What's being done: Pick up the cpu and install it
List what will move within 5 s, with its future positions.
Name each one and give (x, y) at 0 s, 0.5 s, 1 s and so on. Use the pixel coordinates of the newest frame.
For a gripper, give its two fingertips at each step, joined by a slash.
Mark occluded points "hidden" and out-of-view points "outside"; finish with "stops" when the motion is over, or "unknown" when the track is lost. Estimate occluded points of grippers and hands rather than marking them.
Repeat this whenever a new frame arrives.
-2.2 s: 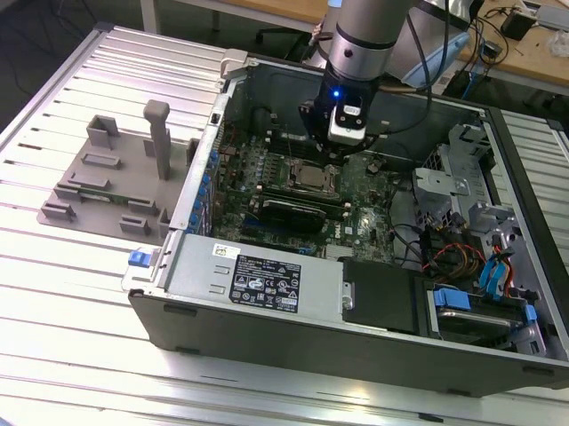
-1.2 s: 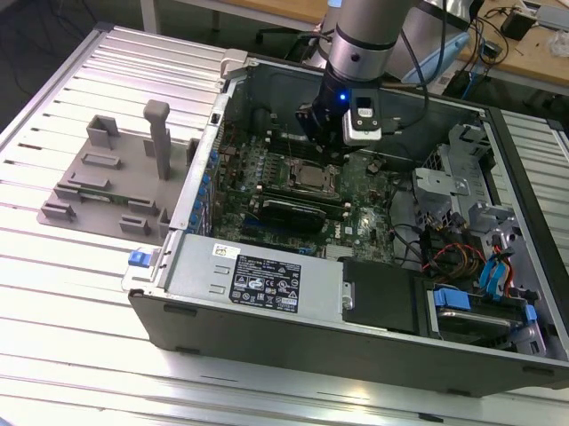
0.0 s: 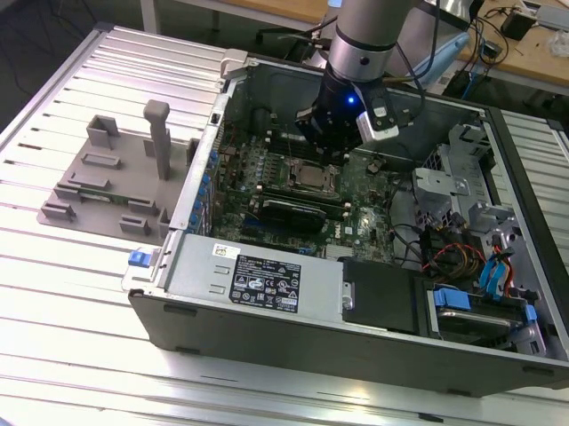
black robot gripper: (322, 167)/(325, 165) (321, 169)/(325, 167) (321, 170)/(324, 169) (319, 175)/(323, 174) (317, 177)/(321, 176) (314, 178)/(317, 177) (309, 178)/(313, 177) (305, 177)/(309, 176) (302, 177)/(305, 176) (298, 177)/(301, 176) (296, 178)/(300, 176)

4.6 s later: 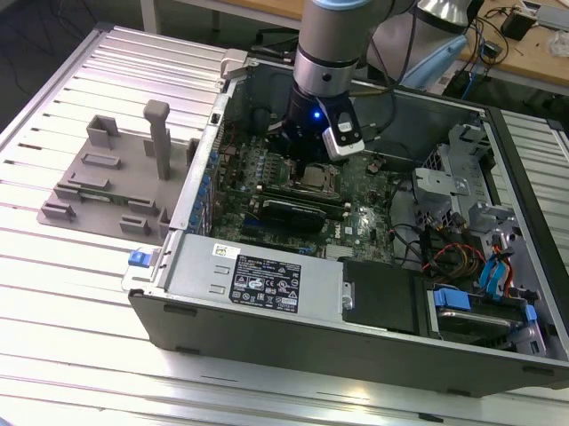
black robot gripper: (297, 178)/(300, 176) (296, 178)/(299, 176) (295, 179)/(298, 177) (294, 179)/(297, 177) (295, 179)/(299, 178) (299, 179)/(302, 178) (302, 179)/(305, 178) (305, 182)/(309, 181) (307, 183)/(311, 182) stops

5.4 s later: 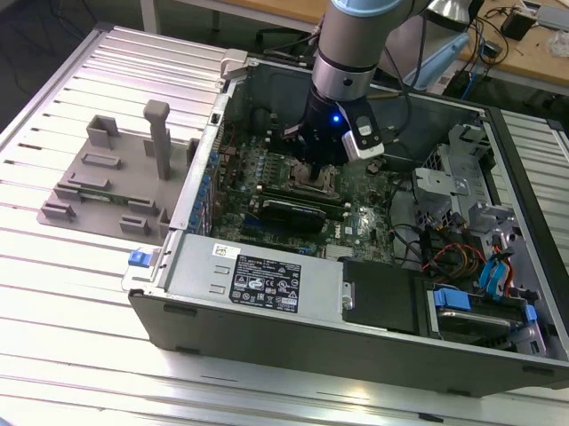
black robot gripper: (312, 181)/(316, 179) (312, 181)/(316, 179) (313, 181)/(317, 179) (313, 181)/(317, 179) (314, 181)/(317, 179) (316, 181)/(319, 180) (318, 182)/(322, 181) (320, 180)/(323, 179) (314, 176)/(317, 175) (306, 173)/(310, 172) (309, 167)/(313, 165)

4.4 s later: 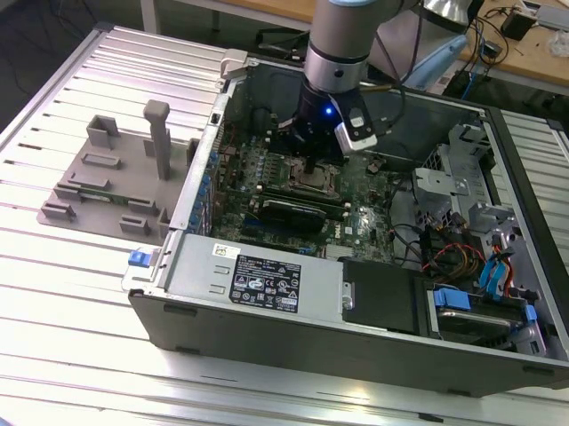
black robot gripper: (306, 174)/(309, 173) (309, 168)/(312, 166) (312, 165)/(316, 163) (316, 164)/(320, 163) (317, 162)/(321, 161) (317, 162)/(321, 161) (315, 162)/(318, 160) (309, 159)/(312, 158) (302, 157)/(306, 156) (296, 155)/(300, 154) (284, 151)/(288, 150)

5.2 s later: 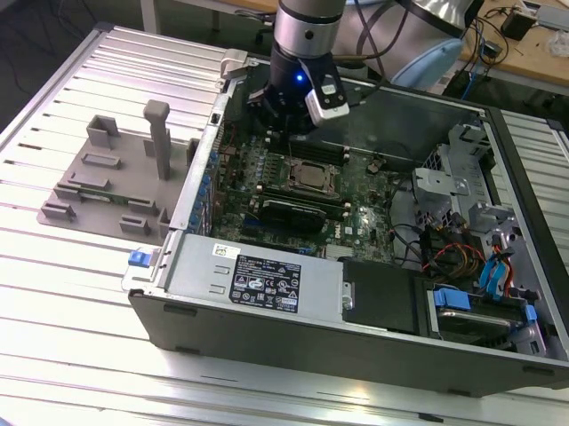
metal CPU socket lever: (289, 146) (289, 146) (289, 146) (289, 146) (291, 145) (297, 146) (305, 148) stops
black robot gripper: (281, 150)/(284, 148) (278, 148)/(281, 147) (275, 147)/(279, 145) (275, 146)/(278, 145) (280, 146)/(284, 144) (293, 147)/(297, 145) (309, 148)/(313, 146) (315, 150)/(318, 149) stops

